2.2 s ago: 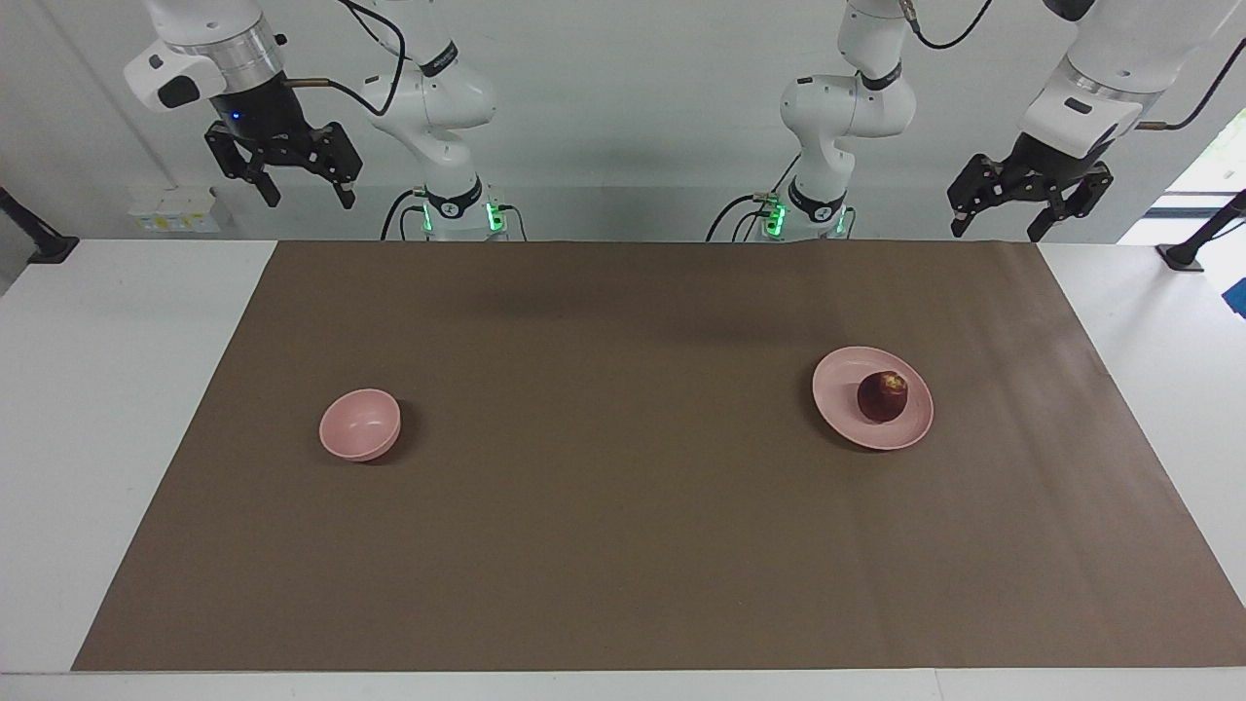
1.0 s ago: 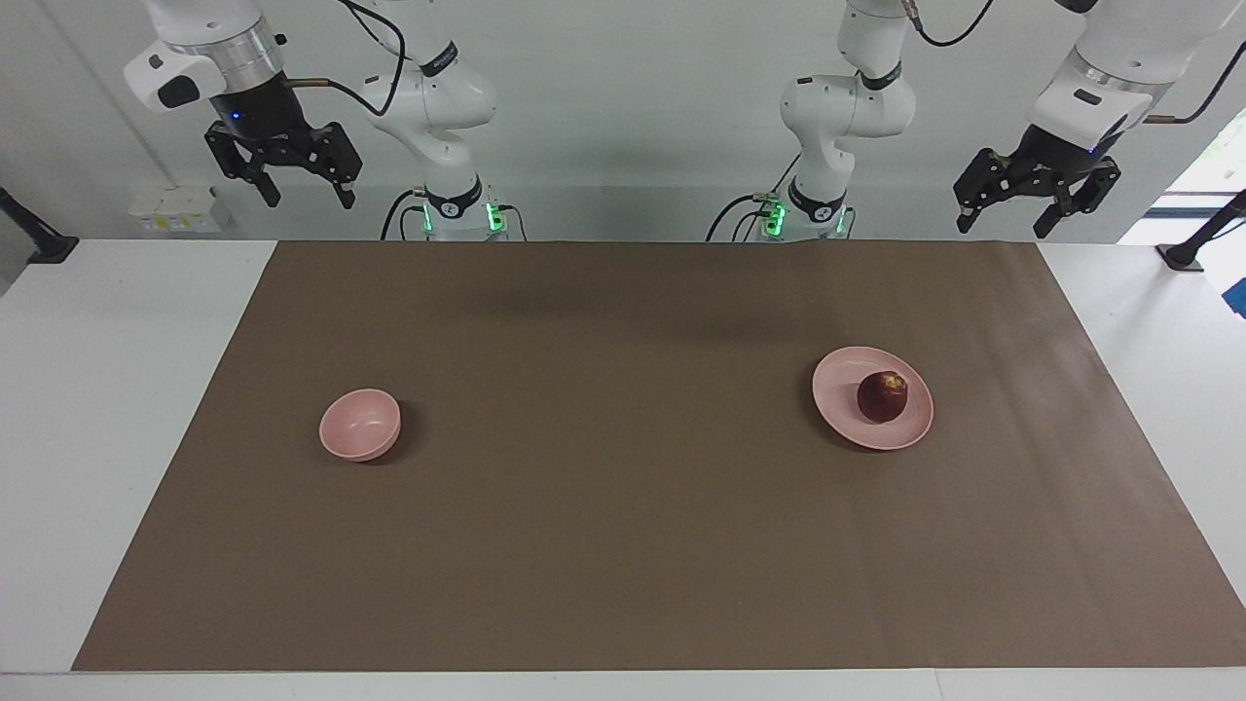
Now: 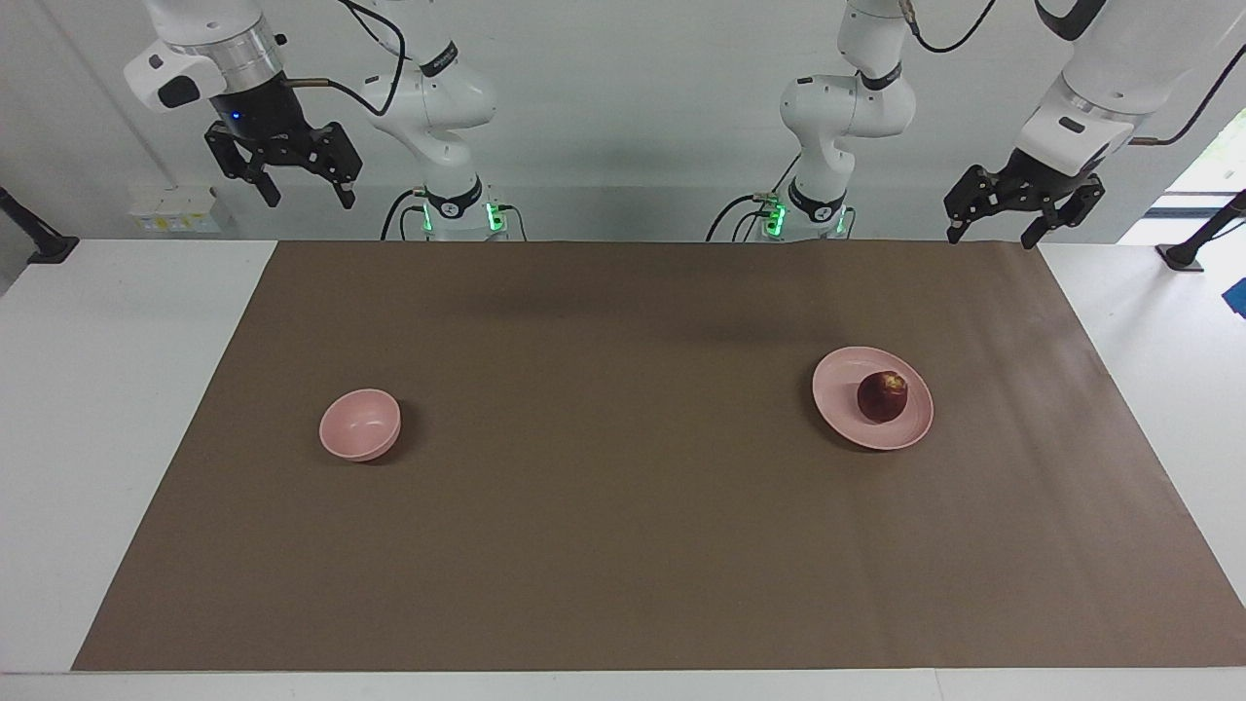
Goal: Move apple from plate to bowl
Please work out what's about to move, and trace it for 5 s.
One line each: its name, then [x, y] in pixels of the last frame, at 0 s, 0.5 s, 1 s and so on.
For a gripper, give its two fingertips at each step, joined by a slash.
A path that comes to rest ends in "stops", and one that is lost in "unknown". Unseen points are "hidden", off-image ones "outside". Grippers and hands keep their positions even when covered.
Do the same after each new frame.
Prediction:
dark red apple: [882, 395] [882, 395] [882, 395] [882, 395] [882, 395] [882, 395] [880, 395] [885, 380] [903, 351] [886, 310] [834, 286]
robot's left gripper: [955, 240]/[1024, 244] [937, 279]/[1003, 283] [940, 308]/[1004, 313] [940, 336]/[1002, 345] [908, 378]/[967, 386] [865, 403]/[919, 409] [858, 396]/[903, 401] [861, 379]/[903, 384] [879, 352]/[923, 358] [872, 298]/[920, 306] [812, 287]/[854, 287]

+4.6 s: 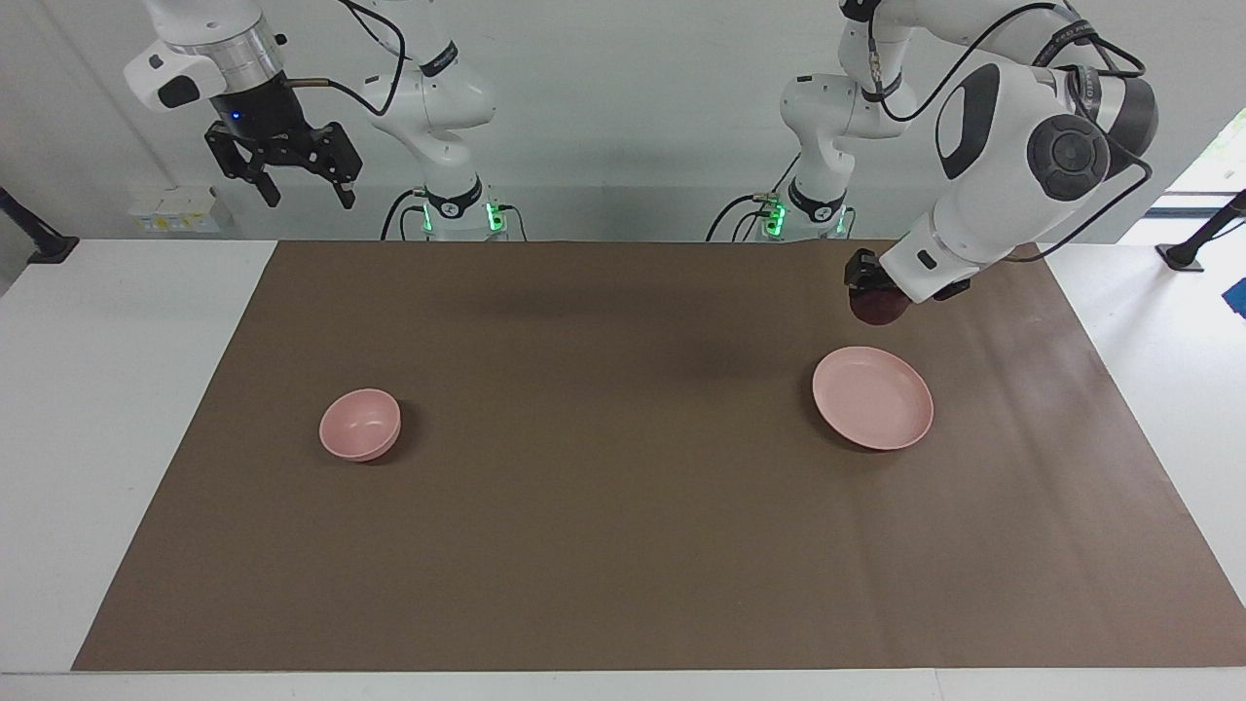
dark red apple: [880, 298] [815, 281] [786, 266] [733, 233] [701, 216] [626, 190] [582, 170] [560, 151] [557, 148] [555, 148] [546, 156]
robot's left gripper: [855, 293]/[902, 300] [793, 282]/[832, 278] [749, 260]/[779, 252] [714, 236]/[733, 217] [660, 217]/[677, 196] [596, 206]/[611, 178] [559, 169]/[577, 143] [541, 153]/[561, 128] [538, 151]/[559, 126] [538, 152]/[559, 126] [546, 153]/[572, 125]
robot's right gripper: [278, 201]/[347, 203] [278, 201]/[347, 203] [278, 200]/[347, 202] [359, 206]/[420, 187] [503, 190]/[550, 149] [539, 177]/[574, 130] [541, 179]/[575, 134] [542, 177]/[576, 132] [545, 170]/[580, 124] [547, 168]/[578, 127] [532, 179]/[565, 141]

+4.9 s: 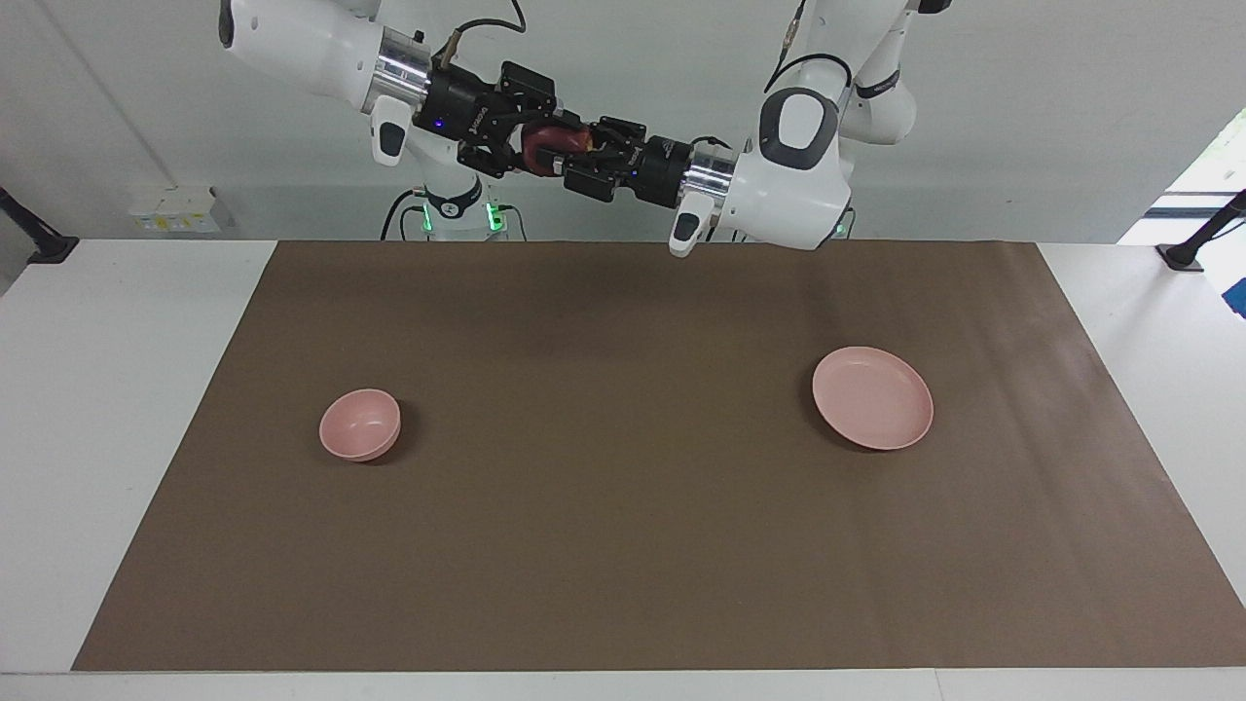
dark red apple: [555, 148] [482, 209] [417, 279] [380, 357] [361, 382] [352, 405] [352, 407] [355, 409] [362, 417] stops
robot's left gripper: [542, 150]/[566, 123] [571, 178]/[604, 160] [632, 243]/[675, 234] [723, 294]/[773, 291] [779, 311]/[825, 302] [856, 330]/[893, 314] [916, 324]/[958, 311] [1009, 307]/[1069, 302] [1037, 261]/[1106, 255] [1024, 237]/[1095, 233] [1002, 226]/[1074, 229]
robot's right gripper: [538, 174]/[571, 135] [456, 222]/[500, 199] [388, 289]/[441, 278] [345, 371]/[401, 365] [325, 400]/[381, 394] [318, 410]/[374, 404] [324, 412]/[378, 406] [324, 413]/[378, 406] [320, 413]/[380, 406] [316, 387]/[379, 383] [306, 299]/[372, 300]

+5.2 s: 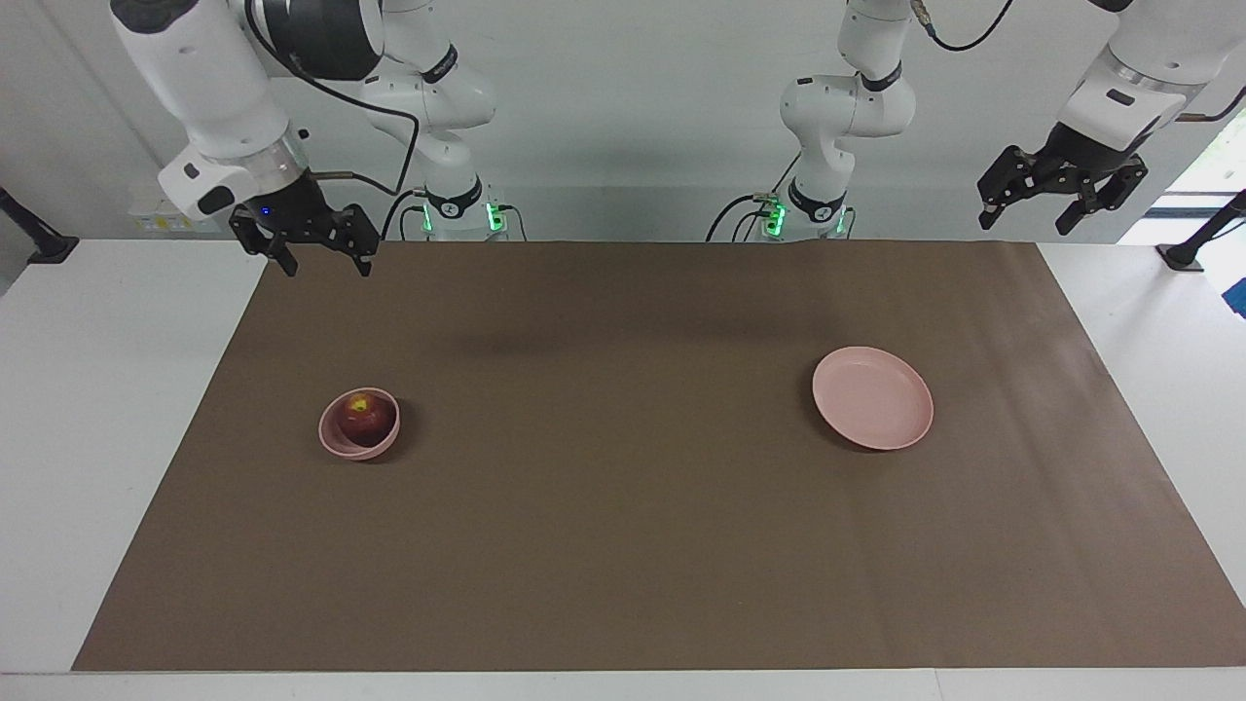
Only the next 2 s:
robot's right gripper: [289, 251]/[359, 251] [269, 204]/[342, 205] [264, 220]/[338, 217] stops

